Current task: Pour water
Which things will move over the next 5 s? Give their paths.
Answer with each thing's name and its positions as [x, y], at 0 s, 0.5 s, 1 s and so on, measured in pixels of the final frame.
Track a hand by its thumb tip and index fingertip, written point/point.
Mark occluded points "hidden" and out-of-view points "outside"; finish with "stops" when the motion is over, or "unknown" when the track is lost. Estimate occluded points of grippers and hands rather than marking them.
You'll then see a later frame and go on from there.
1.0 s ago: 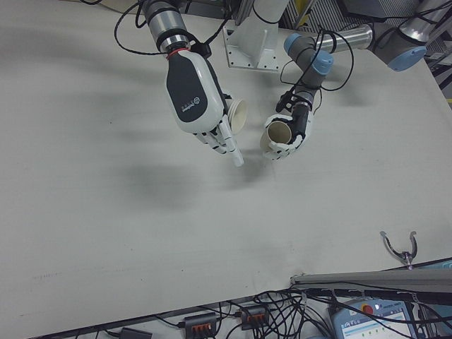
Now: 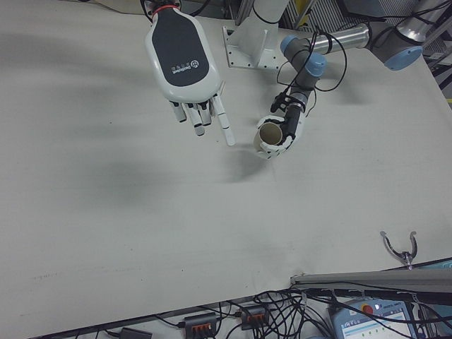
white paper cup: hidden hidden hidden hidden hidden [90, 120] [31, 161] [13, 169] [0, 174] hidden hidden
beige paper cup: [268, 136] [265, 134] [276, 135] [311, 141] [345, 148] [383, 153] [415, 153] [431, 153] [442, 152] [442, 149] [443, 146]
left robot hand: [220, 89]/[231, 144] [220, 114]/[238, 173] [210, 123]/[224, 188] [180, 104]/[175, 176] [150, 84]/[127, 165] [108, 96]/[60, 180] [57, 145]/[0, 222] [34, 157]/[0, 224] [16, 165]/[0, 222] [9, 160]/[0, 216] [2, 155]/[0, 209]
right robot hand: [258, 127]/[262, 145] [255, 124]/[259, 142] [266, 124]/[271, 143] [301, 130]/[307, 151] [335, 136]/[344, 158] [372, 140]/[384, 164] [405, 141]/[420, 166] [422, 141]/[439, 167] [435, 141]/[451, 166] [437, 138]/[451, 162] [439, 136]/[451, 158]

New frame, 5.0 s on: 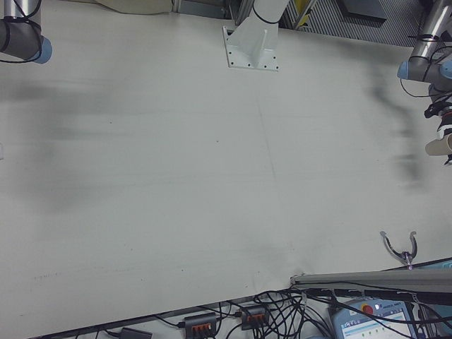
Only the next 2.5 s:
beige paper cup: [443, 145] [445, 143] [447, 140] [447, 140] [440, 150] [433, 161]
left robot hand: [2, 155]/[0, 208] [8, 151]/[0, 208] [15, 146]/[0, 208] [20, 141]/[0, 208] [20, 138]/[0, 208] [21, 134]/[0, 208]
right robot hand: [439, 136]/[451, 158] [442, 133]/[451, 157] [445, 130]/[451, 156] [447, 127]/[451, 154] [446, 122]/[451, 152] [444, 118]/[451, 151]

